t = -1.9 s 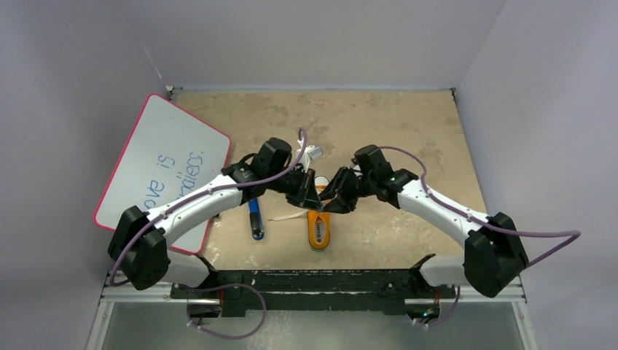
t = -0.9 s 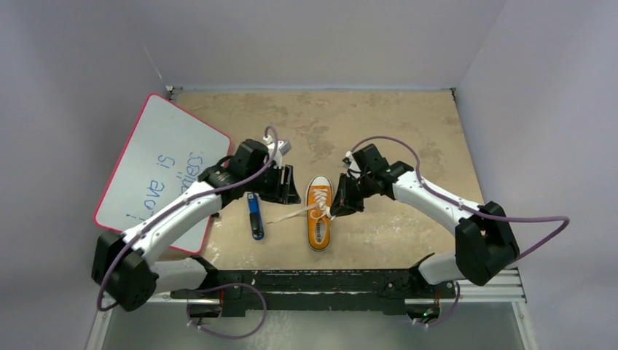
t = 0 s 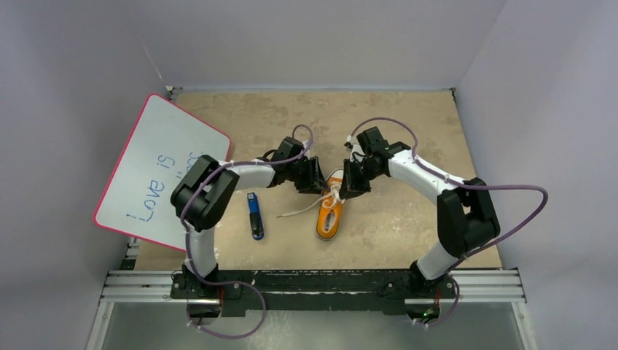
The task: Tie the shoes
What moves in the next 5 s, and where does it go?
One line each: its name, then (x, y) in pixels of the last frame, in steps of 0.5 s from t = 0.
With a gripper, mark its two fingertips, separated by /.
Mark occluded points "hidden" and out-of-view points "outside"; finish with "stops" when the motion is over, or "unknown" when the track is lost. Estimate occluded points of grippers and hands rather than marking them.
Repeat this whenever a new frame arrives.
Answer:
robot's left gripper: (321, 190)/(328, 188) (302, 178)/(314, 178) (336, 197)/(343, 200) (328, 198)/(338, 201) (333, 200)/(333, 200) (329, 212)/(329, 212) (332, 217)/(332, 217) (307, 196)/(314, 198) (324, 226)/(330, 229) (301, 199)/(312, 202) (301, 203)/(310, 209)
robot's right gripper: (339, 199)/(339, 199) (340, 195)/(340, 195) (329, 193)/(329, 193) (328, 190)/(328, 190) (328, 190)/(328, 190) (339, 192)/(349, 197) (327, 204)/(333, 207) (340, 207)/(340, 207) (345, 206)/(345, 206) (353, 206)/(353, 206) (351, 202)/(351, 202)

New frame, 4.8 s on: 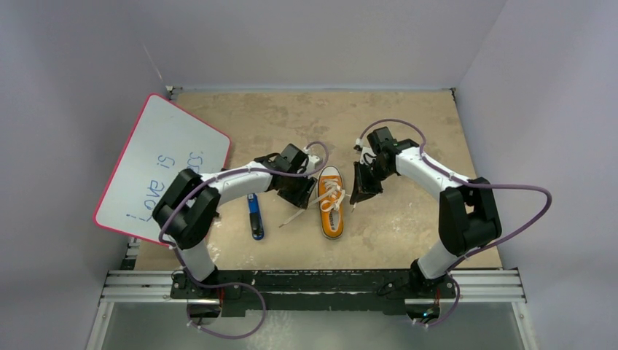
orange sneaker: (330, 202) (330, 202) (330, 202) (330, 202) (331, 202) (332, 203) (332, 203) (332, 203) (334, 203) (343, 190) (346, 184)
white shoelace: (324, 200) (323, 198) (322, 197) (326, 197) (330, 199) (330, 200) (331, 199) (330, 202) (331, 202) (338, 191) (341, 185)
robot's left gripper: (297, 201)/(307, 207) (305, 202)/(306, 202) (269, 186)/(270, 186) (256, 191)/(257, 192) (253, 200)/(254, 200) (258, 204)/(259, 204) (259, 200)/(268, 201) (288, 182)/(300, 183) (317, 192)/(327, 189) (328, 184)/(334, 181) (314, 176)/(323, 174)
robot's right gripper: (351, 202)/(351, 202) (351, 202)/(351, 202) (358, 204)/(358, 204) (388, 205)/(388, 205) (414, 198)/(414, 198) (429, 201)/(429, 201) (421, 187)/(421, 187) (377, 173)/(395, 177) (345, 178)/(354, 185) (347, 170)/(350, 173) (355, 170)/(363, 181)

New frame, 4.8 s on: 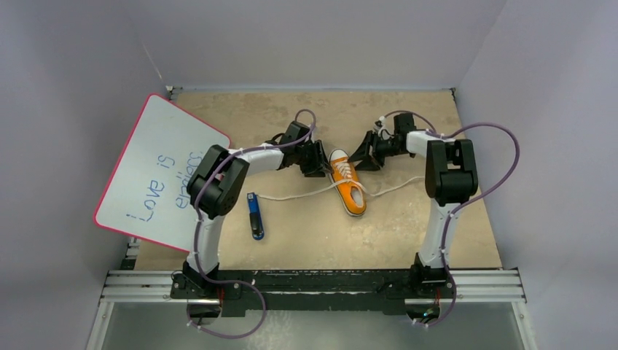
white shoelace: (343, 184) (336, 188) (332, 191) (333, 191) (335, 192) (337, 193) (338, 193) (337, 191) stops
robot's left gripper: (324, 174)/(332, 171) (302, 179)/(313, 179) (297, 182)/(308, 184) (311, 181)/(318, 192) (323, 184)/(328, 193) (325, 190)/(326, 191) (330, 191)/(331, 192) (332, 190)/(333, 190) (332, 184)/(333, 185) (337, 185)/(338, 186) (337, 194)/(337, 195)
robot's right gripper: (349, 161)/(355, 168) (346, 184)/(353, 194) (358, 181)/(372, 188) (375, 175)/(392, 176) (373, 179)/(391, 185) (378, 191)/(393, 202) (382, 182)/(393, 190) (385, 186)/(385, 186) (351, 136)/(351, 136) (314, 153)/(314, 153) (303, 193)/(303, 193)

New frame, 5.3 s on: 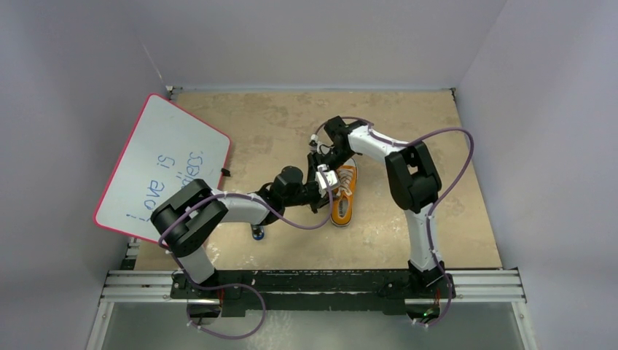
robot's left gripper: (338, 196)/(339, 197) (337, 194)/(338, 195) (342, 190)/(343, 191) (335, 188)/(336, 189) stops
robot's right gripper: (304, 194)/(312, 197) (329, 161)/(342, 168) (362, 174)/(379, 176) (337, 200)/(350, 181) (316, 233)/(314, 207) (310, 204)/(309, 199) (311, 203)/(310, 198) (310, 201)/(309, 195) (307, 204)/(307, 204) (310, 209)/(309, 205) (309, 200)/(308, 194)

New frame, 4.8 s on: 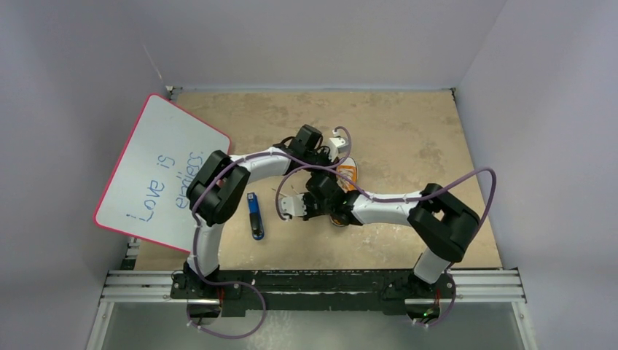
robot's left gripper: (338, 185)/(338, 185) (337, 183)/(337, 184) (337, 181)/(337, 182) (337, 182)/(337, 182) (335, 187)/(335, 188) (344, 179)/(344, 179) (344, 173)/(345, 174) (342, 176)/(343, 176) stops
robot's right gripper: (309, 201)/(308, 197) (309, 199)/(307, 190) (308, 196)/(308, 196) (308, 203)/(308, 203) (330, 208)/(330, 208) (363, 207)/(363, 207) (369, 210)/(369, 210) (364, 205)/(379, 205) (349, 201)/(356, 197) (348, 205)/(351, 203) (350, 201)/(350, 201)

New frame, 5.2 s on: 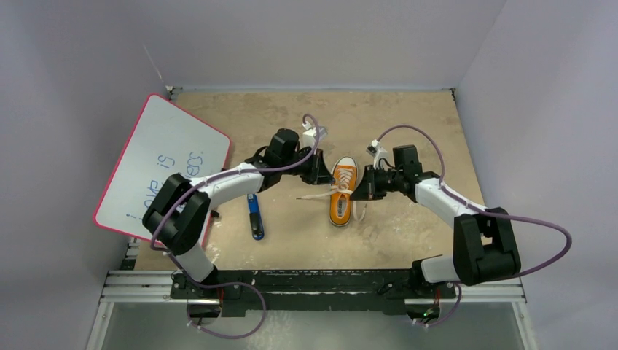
robot's left gripper: (334, 180)/(335, 181) (330, 200)/(330, 200) (315, 210)/(319, 213) (332, 175)/(337, 178) (338, 181)/(343, 184) (340, 185)/(343, 186) (345, 182)/(345, 182) stops

